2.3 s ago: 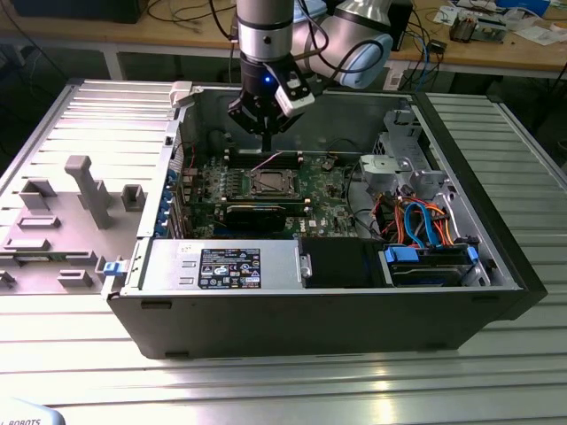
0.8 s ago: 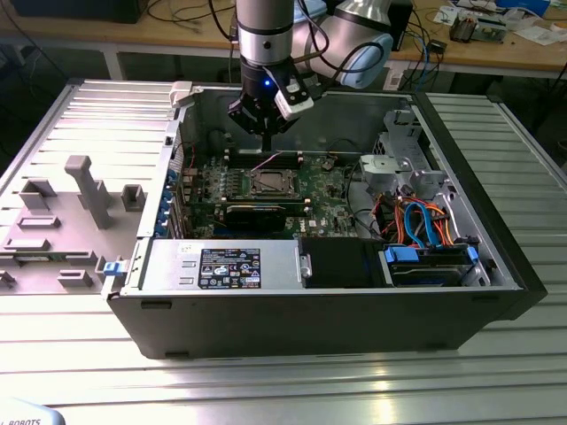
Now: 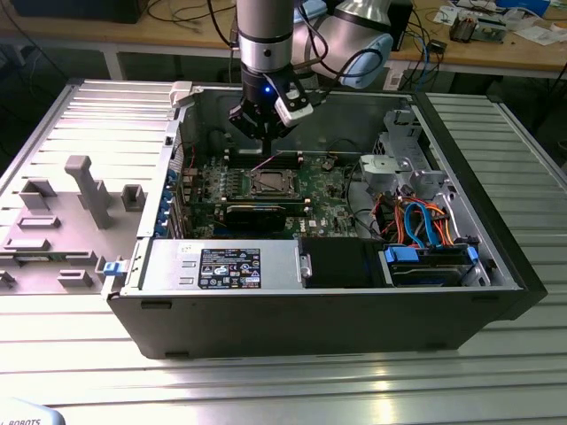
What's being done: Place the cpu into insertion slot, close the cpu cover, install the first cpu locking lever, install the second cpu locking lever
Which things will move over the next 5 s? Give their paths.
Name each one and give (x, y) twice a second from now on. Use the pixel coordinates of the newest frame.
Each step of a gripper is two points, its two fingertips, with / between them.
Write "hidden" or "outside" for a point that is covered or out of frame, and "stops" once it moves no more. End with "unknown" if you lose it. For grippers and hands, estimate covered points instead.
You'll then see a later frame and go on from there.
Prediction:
gripper: (267, 152)/(266, 152) (270, 154)/(269, 154) (270, 155)/(269, 155) (270, 155)/(270, 155) (273, 156)/(273, 156) (275, 157)/(275, 157) (276, 159)/(276, 159) (277, 161)/(277, 161) (278, 162)/(278, 162) (279, 164)/(279, 164) (280, 166)/(279, 166)

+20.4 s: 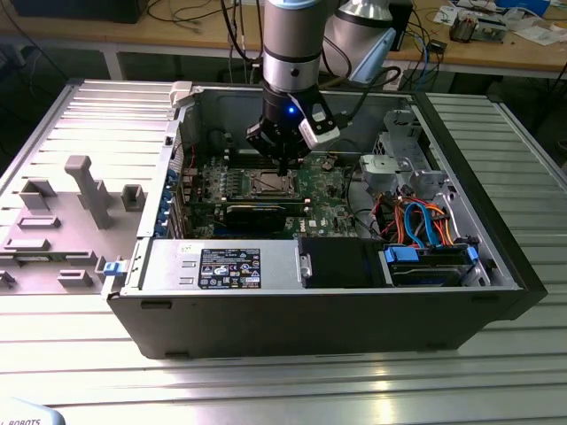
gripper: (283, 172)/(282, 172) (283, 172)/(282, 172) (282, 172)/(282, 172) (279, 174)/(279, 174) (278, 180)/(277, 180) (268, 187)/(267, 187) (265, 187)/(265, 187) (263, 187)/(262, 187) (260, 187)/(259, 187) (258, 190)/(258, 190) (257, 191)/(257, 191)

